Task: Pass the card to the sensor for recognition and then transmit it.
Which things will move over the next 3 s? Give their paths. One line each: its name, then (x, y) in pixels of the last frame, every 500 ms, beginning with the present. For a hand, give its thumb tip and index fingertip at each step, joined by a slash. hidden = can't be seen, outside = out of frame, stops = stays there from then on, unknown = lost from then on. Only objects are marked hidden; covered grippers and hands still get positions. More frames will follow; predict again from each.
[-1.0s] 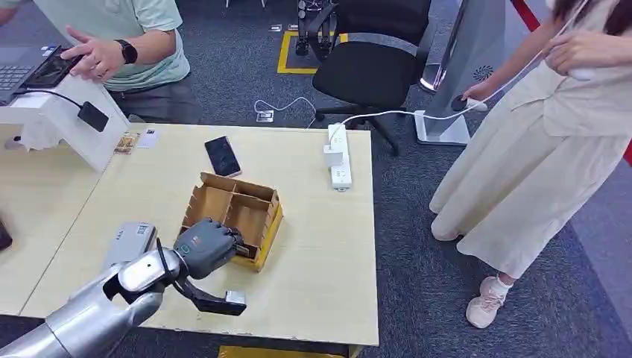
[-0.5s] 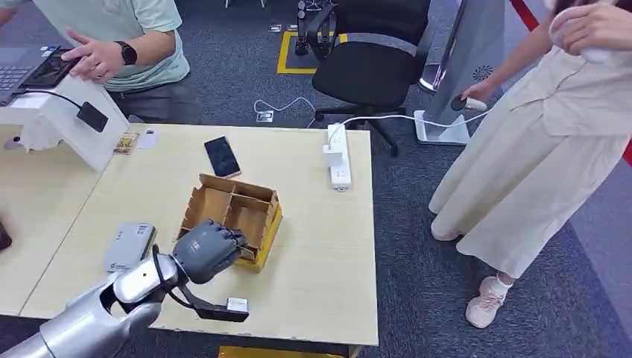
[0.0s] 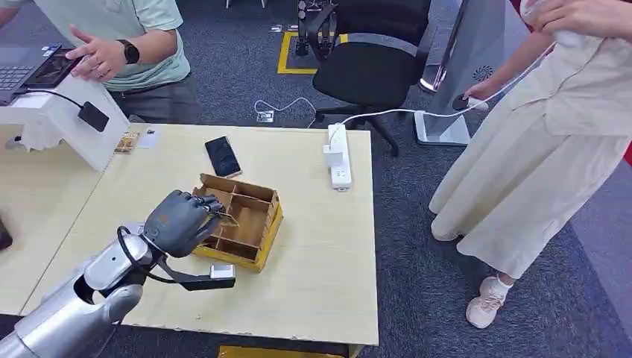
small gold card: (225, 219) (209, 187) (193, 155) (174, 130) (136, 143) (115, 148) (120, 141)
robot hand: (217, 219)/(222, 210) (201, 187)/(203, 178) (185, 156)/(185, 146) (165, 132)/(163, 121) (128, 147)/(124, 135) (108, 152)/(104, 141) (115, 146)/(111, 134)
seated person's hand with watch: (71, 28)/(67, 55) (92, 42)/(93, 63) (112, 56)/(119, 70) (138, 78)/(155, 91) (139, 120)/(164, 143) (122, 140)/(129, 157) (129, 139)/(125, 152)
standing person's right hand (image right): (542, 4)/(527, 20) (532, 13)/(514, 30) (521, 22)/(501, 40) (521, 37)/(499, 57) (552, 50)/(529, 73) (561, 33)/(536, 54) (568, 17)/(545, 31)

